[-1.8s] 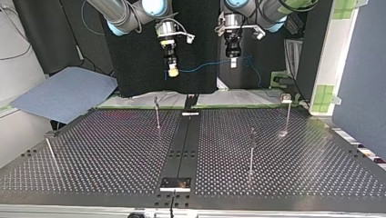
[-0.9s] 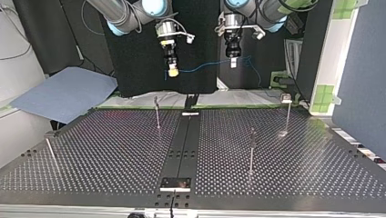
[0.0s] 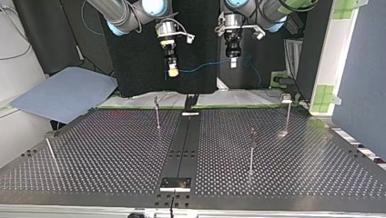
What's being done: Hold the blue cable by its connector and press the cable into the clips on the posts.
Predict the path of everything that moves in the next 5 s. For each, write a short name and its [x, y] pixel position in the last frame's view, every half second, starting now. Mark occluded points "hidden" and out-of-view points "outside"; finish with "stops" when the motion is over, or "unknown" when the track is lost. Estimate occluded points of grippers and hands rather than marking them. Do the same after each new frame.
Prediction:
blue cable: [227, 61] [227, 61] [227, 61] [227, 61] [227, 61] [227, 59] [226, 59] [226, 58] [227, 57] [231, 64] [235, 73]
robot's left gripper: [234, 66] [234, 66] [234, 66] [234, 66] [236, 66] [237, 64] [237, 64] [237, 64] [237, 63] [239, 77] [242, 87]
robot's right gripper: [174, 71] [174, 71] [174, 71] [174, 71] [174, 71] [174, 71] [172, 68] [172, 64] [173, 70] [176, 76] [177, 84]

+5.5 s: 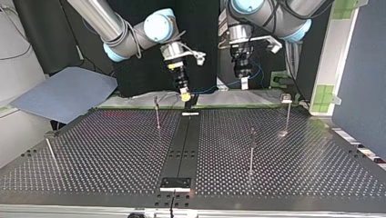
blue cable: [239, 82] [244, 84] [249, 93] [251, 103] [253, 113] [253, 120] [253, 124] [253, 128] [253, 132] [252, 136] [251, 137]
robot's left gripper: [245, 88] [250, 88] [256, 99] [263, 109] [267, 118] [268, 125] [267, 130] [270, 136] [272, 143] [275, 151] [276, 156]
robot's right gripper: [186, 94] [193, 101] [200, 106] [200, 116] [197, 122] [196, 128] [199, 133] [202, 134] [200, 137] [196, 140] [190, 143]

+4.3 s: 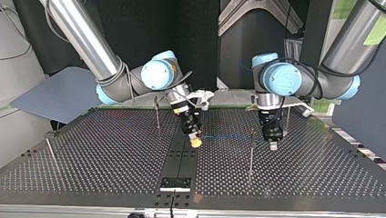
blue cable: [252, 136] [251, 137] [250, 137] [250, 137] [249, 137] [248, 136] [247, 134] [246, 135] stops
robot's left gripper: [274, 148] [275, 154] [277, 156] [283, 156] [281, 150] [267, 142] [265, 124] [264, 125] [254, 125] [253, 126] [256, 124]
robot's right gripper: [198, 139] [193, 142] [187, 146] [183, 148] [179, 149] [180, 147] [180, 147] [177, 148] [173, 149] stops

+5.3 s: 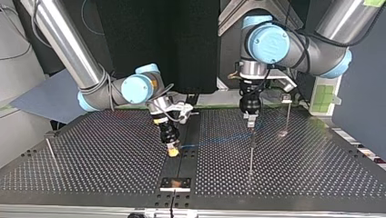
blue cable: [244, 135] [245, 136] [245, 136] [245, 136] [245, 137] [244, 138] [244, 139] [244, 139] [241, 138] [238, 133] [235, 130]
robot's left gripper: [249, 121] [244, 122] [237, 133] [233, 142] [232, 143] [236, 145] [236, 148] [233, 151] [225, 148] [213, 137] [201, 121]
robot's right gripper: [176, 148] [177, 147] [178, 147] [177, 147] [178, 147] [178, 146] [178, 146] [176, 146] [168, 134] [164, 123] [158, 115]

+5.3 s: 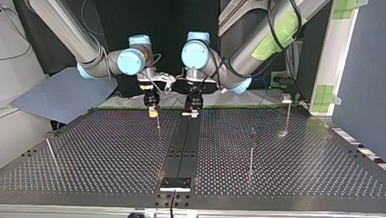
blue cable: [234, 129] [232, 127] [230, 121] [230, 117] [229, 114] [227, 113] [227, 113] [227, 113] [225, 118] [224, 120] [224, 122]
robot's left gripper: [194, 116] [186, 108] [186, 101] [188, 96] [189, 88] [185, 84] [176, 87] [174, 91] [169, 94] stops
robot's right gripper: [155, 110] [148, 101] [142, 98] [141, 96] [140, 89] [138, 90] [133, 91] [132, 92] [129, 94] [125, 97] [125, 99]

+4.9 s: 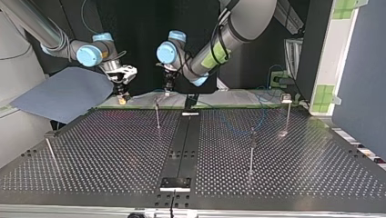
blue cable: [224, 122] [223, 124] [223, 126] [223, 127] [222, 129] [221, 131] [221, 132] [221, 131] [221, 128] [222, 125] [222, 122]
robot's left gripper: [167, 95] [167, 98] [166, 105] [168, 106] [167, 114] [171, 119] [175, 115] [171, 117] [155, 108] [164, 108] [165, 106]
robot's right gripper: [125, 99] [126, 101] [125, 104] [124, 106] [124, 108] stops

